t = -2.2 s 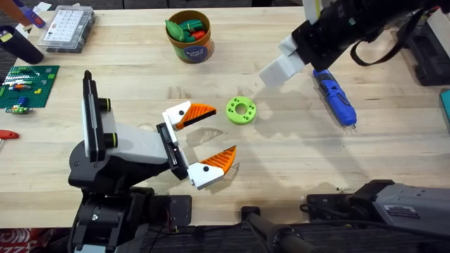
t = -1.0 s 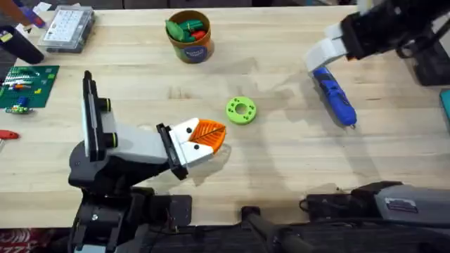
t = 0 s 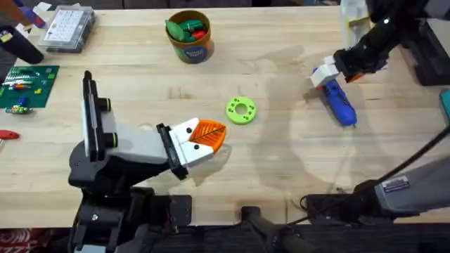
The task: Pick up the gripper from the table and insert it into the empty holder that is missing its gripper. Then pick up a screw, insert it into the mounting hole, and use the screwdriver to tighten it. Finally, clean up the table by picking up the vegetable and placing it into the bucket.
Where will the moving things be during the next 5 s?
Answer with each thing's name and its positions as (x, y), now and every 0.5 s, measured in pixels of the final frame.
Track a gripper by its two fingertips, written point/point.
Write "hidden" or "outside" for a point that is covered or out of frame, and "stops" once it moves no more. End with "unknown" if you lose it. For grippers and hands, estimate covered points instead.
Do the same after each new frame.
blue electric screwdriver: (335, 97) (335, 97) (335, 94) (335, 91) (353, 35) hidden hidden hidden hidden hidden (204, 7)
robot's right gripper: (317, 87)/(345, 80) (312, 90)/(338, 82) (323, 90)/(329, 88) (325, 91)/(325, 91) outside outside outside outside outside outside outside

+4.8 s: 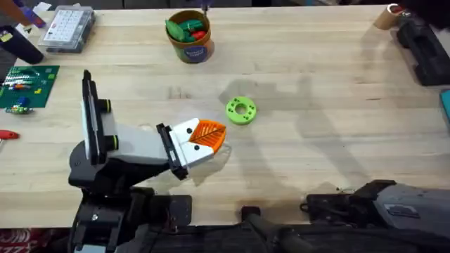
blue electric screwdriver: (204, 2) (205, 14) (188, 32) (179, 46) (169, 51) (160, 54) (160, 56) (162, 59) (163, 65) stops
robot's right gripper: outside outside outside (152, 13)/(152, 13) (141, 35)/(141, 35) (130, 43)/(130, 43) (132, 50)/(132, 50) (139, 62)/(139, 62) (143, 68)/(143, 68) (143, 72)/(143, 72) (143, 72)/(143, 72)

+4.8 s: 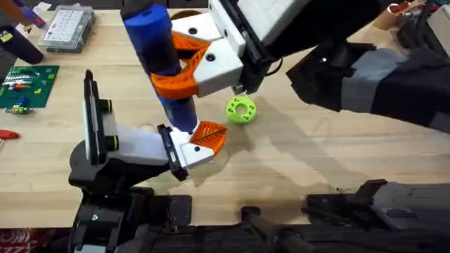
blue electric screwdriver: (162, 67) (162, 67) (161, 68) (161, 69) (162, 69) (163, 70) (163, 70) (164, 71) (184, 53) (204, 36) (245, 48)
robot's right gripper: (143, 72)/(143, 72) (143, 72)/(143, 72) (144, 73)/(144, 73) (144, 73)/(144, 73) (144, 74)/(144, 74) (146, 75)/(146, 75) (146, 75)/(146, 75) (147, 76)/(147, 76) (144, 45)/(144, 45) outside (247, 20)/(247, 20)

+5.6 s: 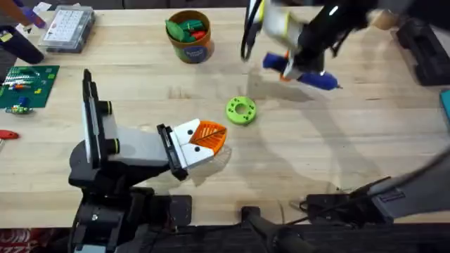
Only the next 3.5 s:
blue electric screwdriver: (301, 72) (302, 87) stops
robot's left gripper: (226, 132)/(226, 132) (226, 131)/(226, 131) (217, 114)/(236, 150) stops
robot's right gripper: (284, 71)/(284, 71) (288, 87)/(288, 87) (287, 100)/(290, 73) (288, 72)/(310, 44) (291, 69)/(314, 40) stops

